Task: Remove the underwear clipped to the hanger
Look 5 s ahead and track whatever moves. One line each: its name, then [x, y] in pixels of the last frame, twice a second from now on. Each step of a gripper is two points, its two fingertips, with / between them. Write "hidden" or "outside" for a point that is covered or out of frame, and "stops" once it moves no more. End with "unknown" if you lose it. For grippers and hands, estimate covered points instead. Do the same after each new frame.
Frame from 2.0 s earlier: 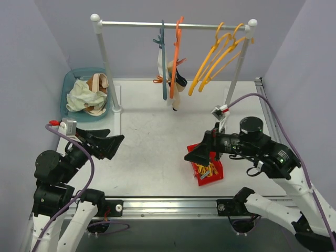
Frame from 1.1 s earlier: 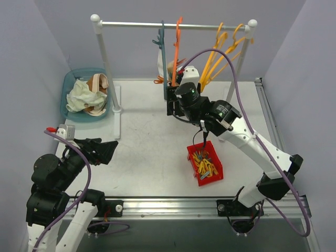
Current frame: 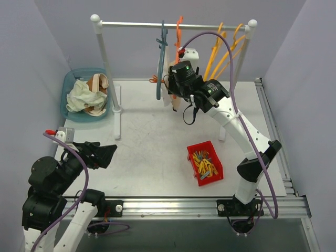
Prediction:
orange plastic hanger: [177, 57] [177, 53] [178, 50] [175, 48] [175, 48] [176, 46] [180, 46] [183, 60] [189, 91] [182, 114] [167, 137]
beige underwear with navy trim: [176, 86] [176, 85] [178, 85] [179, 92] [179, 93] [179, 91] [182, 90] [182, 102] [184, 129] [180, 146] [168, 166]
pink clothespin: hidden hidden [177, 60] [175, 63] [176, 65] [177, 62] [180, 62] [183, 74] [191, 103] [181, 126] [170, 151]
teal clothespin: hidden hidden hidden [179, 79] [180, 78] [182, 74] [186, 75] [188, 88] [195, 118] [187, 139] [177, 163]
robot's left gripper: [100, 142]/[116, 144] [100, 143]/[116, 145] [100, 143]/[116, 145] [100, 142]/[115, 145] [99, 142]/[115, 145] [99, 142]/[115, 144] [99, 142]/[115, 144] [100, 142]/[116, 144] [102, 143]/[117, 145] [104, 142]/[119, 144] [119, 148]/[131, 149]
robot's right gripper: [173, 86]/[184, 86] [178, 87]/[187, 87] [180, 89]/[184, 89] [184, 82]/[188, 82] [184, 87]/[188, 86] [187, 78]/[191, 78] [189, 80]/[194, 79] [189, 98]/[194, 97] [197, 124]/[202, 124] [192, 143]/[196, 142] [180, 169]/[184, 168]

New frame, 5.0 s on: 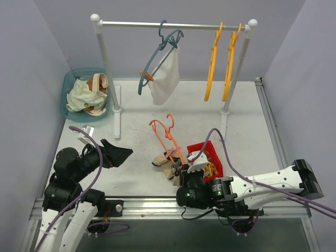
robot's left gripper: [120, 149]/[132, 149] [130, 147]/[139, 146] [149, 147]/[164, 149] [149, 143]/[167, 147] [153, 143]/[170, 146] [147, 143]/[163, 145] [160, 146]/[176, 151] [151, 145]/[160, 147] [140, 148]/[152, 148] [151, 145]/[169, 143] [150, 148]/[165, 143]

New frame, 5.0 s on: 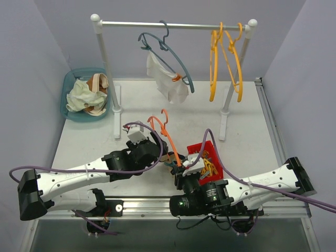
orange plastic hanger: [164, 136] [164, 136] [165, 137] [166, 136] [167, 137] [168, 138] [168, 138] [169, 138] [169, 138] [173, 138] [185, 132]
pink clothespin: hidden hidden [160, 151] [152, 149] hidden [158, 172] [162, 178] [166, 185] stops
teal clothespin: [170, 165] [170, 165] [170, 164] [171, 164] [172, 164] [173, 165] hidden hidden hidden [155, 164] [144, 170]
robot's left gripper: [150, 148]/[165, 143] [161, 147]/[165, 145] [159, 144]/[160, 143] [141, 153]/[146, 151] [145, 156]/[148, 155] [146, 154]/[162, 150] [156, 157]/[172, 153] [167, 160]/[174, 158] [165, 158]/[169, 157] [148, 160]/[151, 158] [132, 160]/[146, 155]
robot's right gripper: [175, 166]/[180, 165] [175, 166]/[179, 165] [175, 166]/[179, 165] [177, 164]/[181, 163] [177, 165]/[181, 164] [177, 165]/[181, 164] [176, 165]/[181, 164] [176, 165]/[180, 164] [176, 165]/[180, 164] [178, 165]/[182, 164] [196, 162]/[200, 161]

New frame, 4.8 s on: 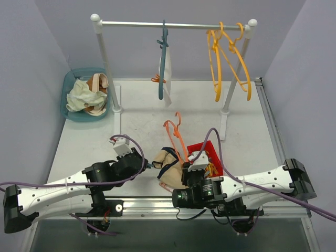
orange plastic hanger: [176, 138] [194, 125] [190, 79] [196, 61] [200, 52] [200, 55] [200, 56] [200, 58] [197, 59] [194, 59] [193, 59]
beige underwear with navy trim: [172, 168] [174, 170] [174, 170] [174, 170] [174, 170] [174, 170] [174, 170] [174, 170] [172, 168] [149, 155] [145, 149]
teal clothespin: [149, 166] [139, 175] [137, 170] stops
robot's left gripper: [143, 161]/[146, 160] [127, 159]/[143, 155] [127, 159]/[143, 155] [126, 159]/[142, 155] [127, 161]/[142, 157] [127, 161]/[142, 157] [124, 160]/[139, 156] [121, 160]/[137, 157] [120, 161]/[135, 157] [119, 161]/[134, 157] [114, 160]/[129, 156]
robot's right gripper: [184, 165]/[188, 164] [202, 151]/[206, 150] [200, 107]/[205, 106] [208, 85]/[213, 84] [210, 76]/[215, 76] [201, 88]/[218, 86] [178, 153]/[199, 143] [165, 177]/[184, 169] [170, 168]/[172, 168] [140, 144]/[151, 139] [150, 183]/[163, 170]

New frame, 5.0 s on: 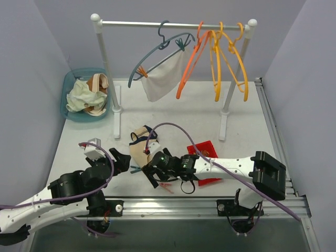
beige underwear with navy trim: [145, 149] [145, 149] [145, 149] [145, 149] [145, 149] [145, 149] [145, 149] [145, 149] [147, 149] [130, 148] [111, 146]
pink clothespin: [166, 187] [166, 187] [166, 187] [166, 187] hidden hidden hidden [203, 154] [203, 154] hidden hidden
robot's left gripper: [114, 160]/[129, 156] [113, 160]/[128, 156] [112, 160]/[128, 156] [112, 160]/[127, 156] [110, 161]/[125, 157] [117, 160]/[134, 159] [122, 155]/[139, 154] [135, 145]/[151, 146] [150, 144]/[150, 144] [132, 125]/[132, 125] [104, 138]/[104, 138]
robot's right gripper: [151, 180]/[164, 167] [150, 197]/[159, 182] [154, 194]/[163, 180] [160, 189]/[165, 182] [168, 173]/[171, 171] [208, 148]/[212, 148] [189, 155]/[207, 150] [170, 173]/[186, 164] [170, 179]/[186, 171] [160, 183]/[174, 172] [137, 184]/[145, 170]

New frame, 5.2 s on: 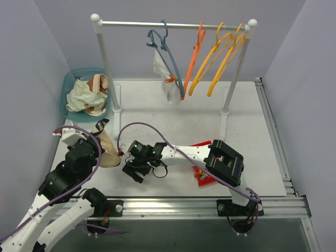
beige underwear with navy trim: [104, 146] [99, 148] [99, 149] [102, 136] [93, 108] [93, 97] [92, 96] [90, 96] stops
robot's left gripper: [97, 138]/[97, 138] [90, 141]/[90, 141] [90, 141]/[90, 141] [94, 129]/[94, 129] [79, 102]/[79, 102] [83, 88]/[83, 88] [74, 86]/[88, 78] [72, 88]/[87, 76] [91, 117]/[106, 108] [98, 130]/[113, 122] [100, 133]/[114, 126]
robot's right gripper: [136, 181]/[143, 167] [135, 177]/[140, 168] [138, 170]/[140, 166] [159, 173]/[162, 170] [190, 168]/[194, 165] [208, 161]/[213, 160] [208, 159]/[213, 158] [199, 156]/[216, 153] [186, 129]/[205, 121] [164, 84]/[187, 74] [162, 69]/[181, 61]

